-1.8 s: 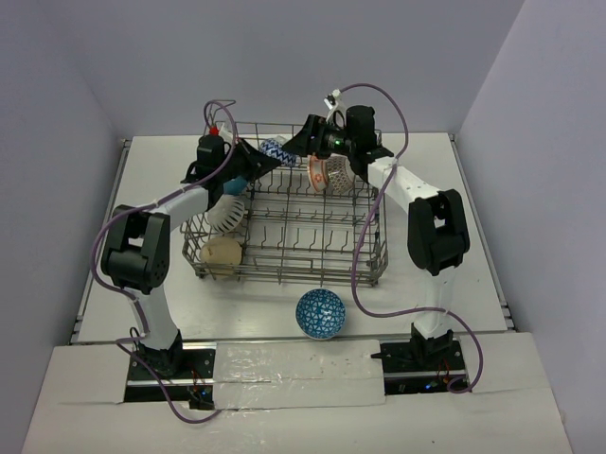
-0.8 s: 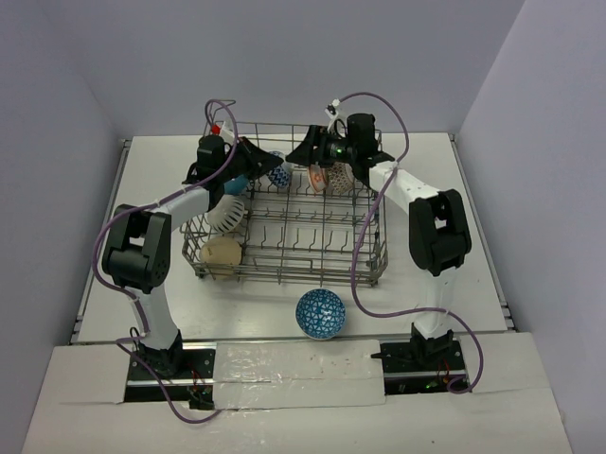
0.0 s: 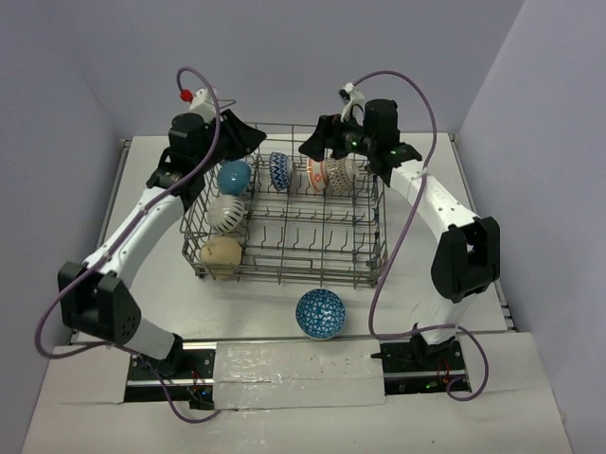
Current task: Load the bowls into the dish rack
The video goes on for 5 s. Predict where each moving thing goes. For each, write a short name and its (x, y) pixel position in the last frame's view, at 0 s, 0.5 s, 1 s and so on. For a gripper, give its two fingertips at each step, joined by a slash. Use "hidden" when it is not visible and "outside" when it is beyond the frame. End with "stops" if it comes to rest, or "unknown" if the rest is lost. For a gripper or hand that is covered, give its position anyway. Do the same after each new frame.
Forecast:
robot's left gripper: (256, 137)/(263, 134) (208, 152)/(223, 147) (194, 178)/(213, 174) (194, 180)/(212, 176) (176, 172)/(196, 167) (168, 176)/(190, 171) (173, 178)/(194, 173) (174, 181)/(196, 177) (181, 174)/(202, 172) (259, 210)/(271, 219) (309, 300)/(315, 317)
robot's right gripper: (300, 148)/(320, 142) (336, 145)/(367, 143) (358, 187)/(390, 187) (358, 197)/(388, 197) (369, 204)/(381, 204) (375, 199)/(378, 199) (373, 191)/(376, 191) (366, 180)/(388, 181) (382, 160)/(407, 162) (386, 198)/(411, 199) (388, 209)/(414, 211)

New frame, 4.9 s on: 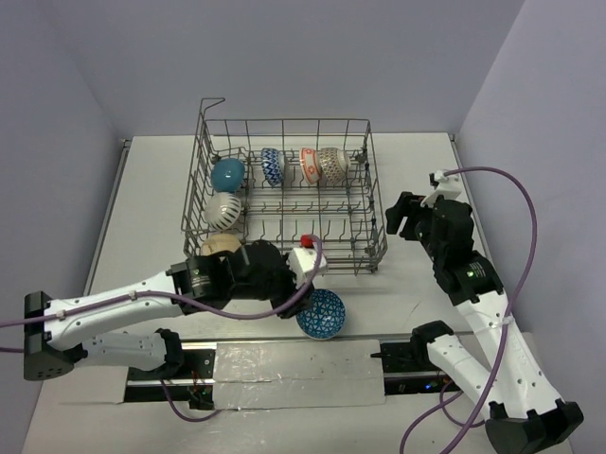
red-patterned bowl with blue interior: (320, 314) (320, 314) (320, 314) (320, 314) (320, 314) (320, 314) (320, 314) (320, 313) (318, 308) (316, 302) (313, 296)
robot's left gripper: (307, 288)/(314, 304) (311, 313)/(318, 332) (314, 317)/(320, 337) (316, 325)/(321, 345) (314, 327)/(319, 347) (311, 321)/(317, 342) (311, 316)/(317, 336) (312, 317)/(317, 334) (319, 323)/(320, 325) (322, 319)/(322, 319) (321, 315)/(321, 315)

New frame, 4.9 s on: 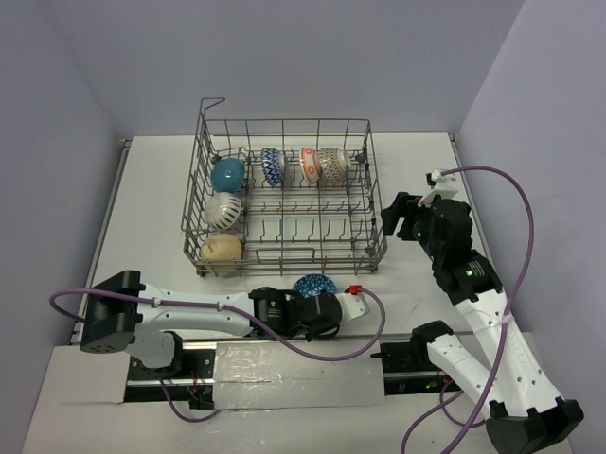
red-patterned bowl with blue interior: (314, 298) (311, 290) (308, 281) (304, 268) (295, 242) (268, 193) (271, 198) (271, 199) (271, 200) (278, 203) (278, 203)
robot's left gripper: (323, 317)/(323, 317) (316, 313)/(316, 313) (314, 307)/(314, 307) (323, 293)/(323, 293) (314, 265)/(314, 265) (275, 200)/(275, 200) (274, 198)/(274, 198) (271, 195)/(271, 195) (270, 195)/(270, 195) (278, 198)/(278, 198) (276, 197)/(276, 197)

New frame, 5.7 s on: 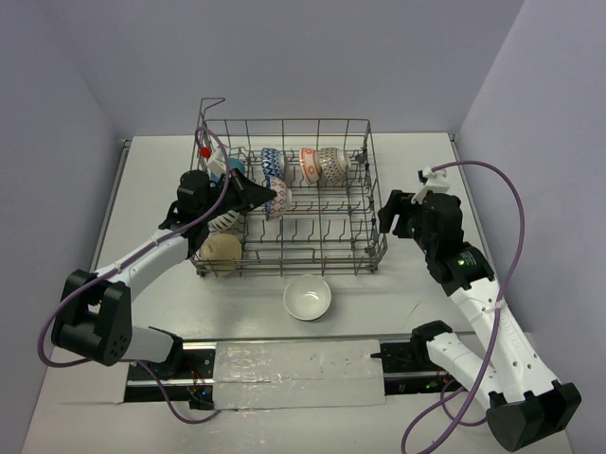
red-patterned bowl with blue interior: (277, 198) (276, 201) (276, 203) (276, 204) (275, 205) (272, 209) (272, 219) hidden hidden hidden hidden
robot's left gripper: (275, 193)/(275, 193) (276, 195)/(276, 195) (280, 195)/(280, 195) (280, 196)/(281, 195) (278, 199)/(280, 199) (273, 202)/(275, 201) (266, 210)/(272, 206) (263, 214)/(272, 208) (261, 203)/(273, 197) (281, 192)/(296, 198) (304, 266)/(316, 280)

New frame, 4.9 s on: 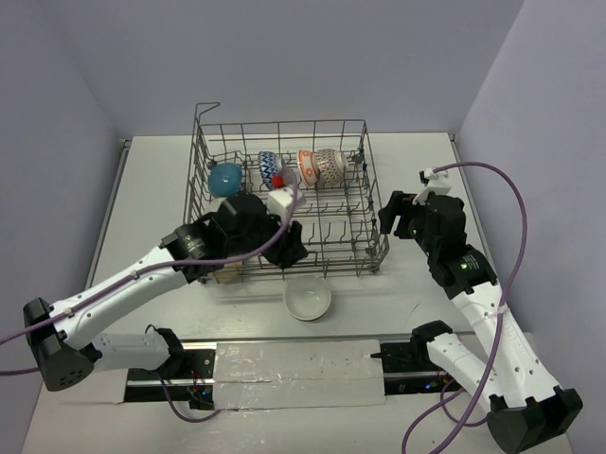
orange bowl with white interior: (308, 297) (308, 297) (308, 297) hidden hidden hidden hidden hidden (312, 279) (311, 266) (305, 235)
robot's left gripper: (295, 241)/(308, 252) (303, 288)/(313, 303) (305, 302)/(313, 318) (309, 307)/(317, 323) (312, 312)/(317, 321) (315, 315)/(316, 317) (317, 313)/(318, 314) (319, 302)/(319, 303) (323, 291)/(323, 292) (324, 281)/(325, 282) (317, 248)/(318, 249)

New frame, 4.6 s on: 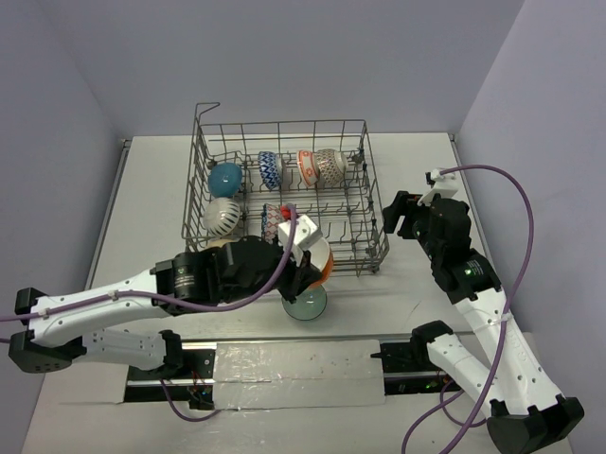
orange bowl with white interior: (311, 262) (303, 226) (300, 201) (309, 203) (314, 204) (314, 205) (314, 205) (313, 206) (312, 207) (309, 208) (305, 210)
robot's left gripper: (321, 272)/(322, 273) (309, 232)/(310, 233) (314, 203)/(315, 203) (310, 202)/(311, 202) (315, 201)/(315, 202) (310, 203)/(310, 203) (310, 202)/(311, 202) (309, 203)/(310, 203) (308, 205)/(308, 205) (306, 206)/(307, 206) (301, 210)/(305, 209)
robot's right gripper: (383, 209)/(410, 211) (382, 209)/(409, 211) (381, 210)/(407, 211) (378, 211)/(404, 212) (376, 212)/(402, 213) (375, 213)/(400, 213) stops

